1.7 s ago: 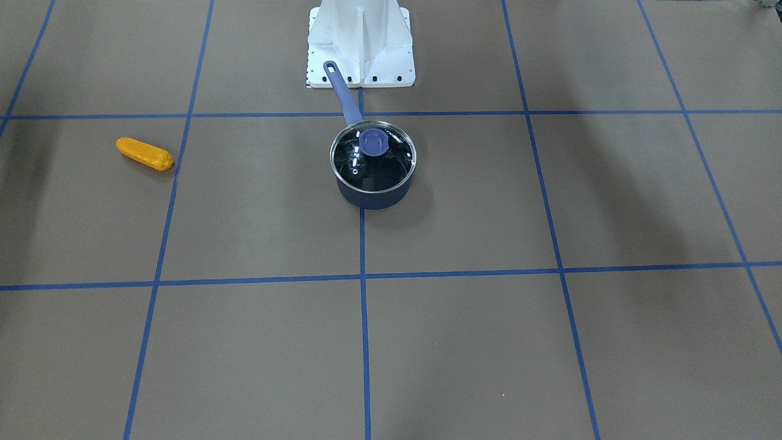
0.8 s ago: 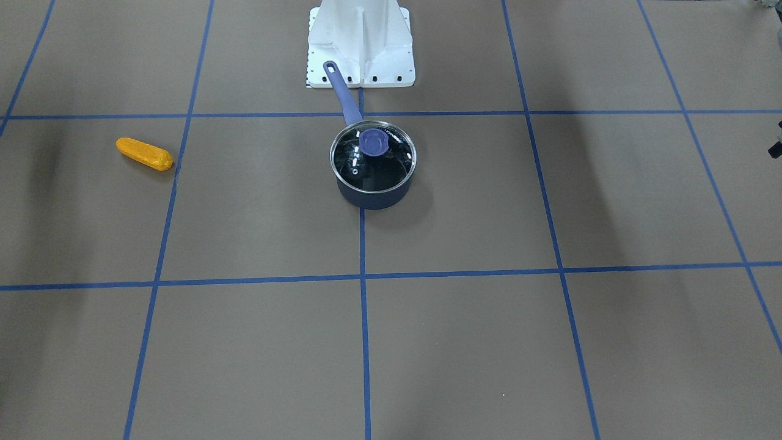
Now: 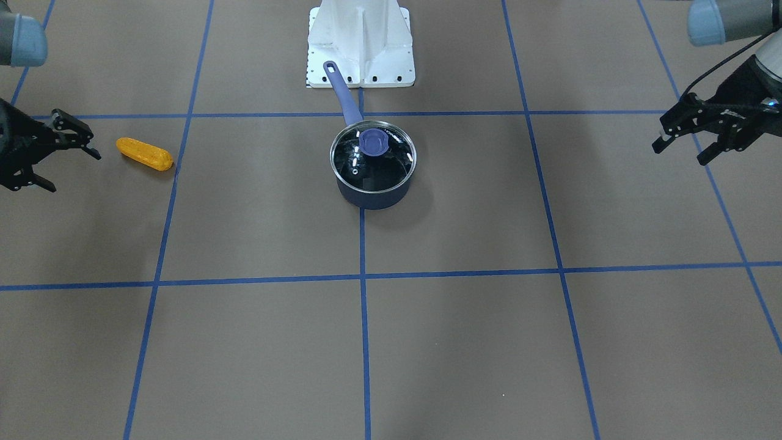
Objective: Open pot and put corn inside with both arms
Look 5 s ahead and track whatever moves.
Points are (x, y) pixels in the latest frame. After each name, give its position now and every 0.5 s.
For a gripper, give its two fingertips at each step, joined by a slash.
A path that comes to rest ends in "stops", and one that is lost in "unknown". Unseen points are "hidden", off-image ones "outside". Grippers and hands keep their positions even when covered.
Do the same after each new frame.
yellow corn cob: (145, 154) (145, 154) (145, 154) (145, 154) (145, 154) (145, 155) (144, 155) (147, 158) (152, 162) stops
robot's left gripper: (700, 163)/(658, 151) (633, 144)/(587, 137) (550, 138)/(503, 134) (488, 131)/(442, 130) (451, 132)/(405, 132) (433, 138)/(386, 138) (427, 140)/(380, 140) (420, 136)/(373, 136) (404, 140)/(359, 140) (398, 147)/(354, 147) (393, 144)/(353, 143)
robot's right gripper: (98, 159)/(56, 189) (142, 147)/(105, 177) (159, 143)/(126, 173) (159, 145)/(126, 174) (163, 147)/(132, 175) (165, 146)/(137, 173) (160, 154)/(147, 167) (165, 154)/(152, 167) (173, 161)/(160, 174) stops

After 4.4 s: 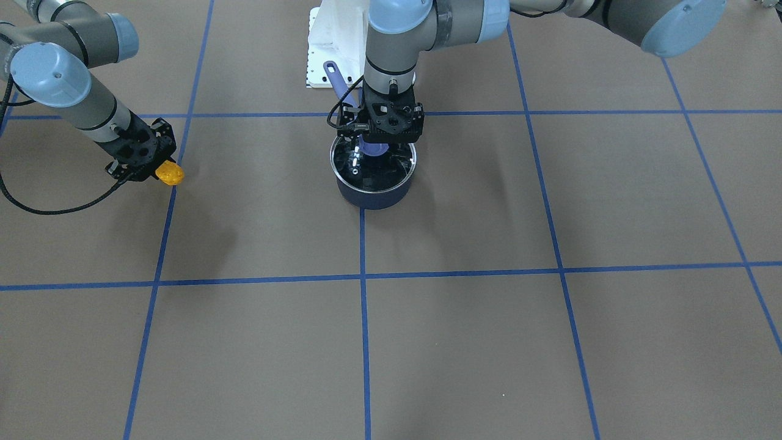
yellow corn cob: (156, 166) (156, 167) (156, 167) (162, 168) (197, 168) (237, 166) (296, 154) (326, 159) (356, 164) (380, 167) hidden
glass lid with blue knob: (373, 155) (372, 155) (372, 154) (378, 153) (420, 150) (467, 151) (531, 165) (554, 168) (577, 170) (597, 173) (607, 176)
robot's left gripper: (399, 147)/(355, 147) (395, 144)/(352, 144) (386, 144)/(357, 143) (387, 140)/(359, 138) (425, 129)/(396, 125) (481, 140)/(452, 135) (549, 156)/(521, 148) (593, 161)/(566, 152) (609, 166)/(583, 157) (614, 166)/(589, 156) (623, 164)/(597, 155)
robot's right gripper: (173, 164)/(159, 177) (171, 165)/(157, 178) (171, 165)/(158, 178) (174, 166)/(160, 179) (205, 171)/(190, 185) (252, 164)/(235, 177) (314, 150)/(297, 162) (373, 151)/(355, 162) (392, 161)/(374, 170) (395, 164)/(379, 173) (406, 158)/(377, 176)

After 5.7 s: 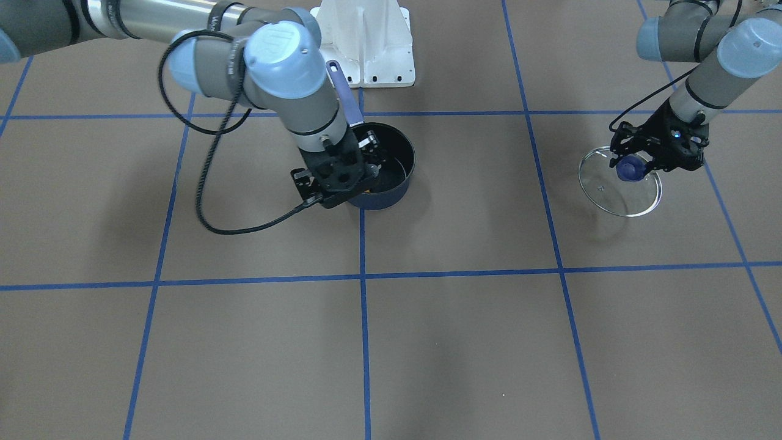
glass lid with blue knob: (620, 181) (625, 185) (629, 189) stops
robot's left gripper: (637, 175)/(612, 166) (644, 182)/(620, 172) (647, 184)/(623, 174) (647, 186)/(624, 177) (647, 189)/(623, 179) (652, 189)/(620, 176) (699, 189)/(660, 173) outside/(752, 166) outside outside outside
robot's right gripper: (374, 180)/(330, 203) (269, 206)/(220, 231) (219, 212)/(169, 235) (212, 214)/(161, 236) (213, 213)/(162, 236) (209, 214)/(159, 237) (151, 226)/(99, 247) (36, 239)/outside outside outside outside

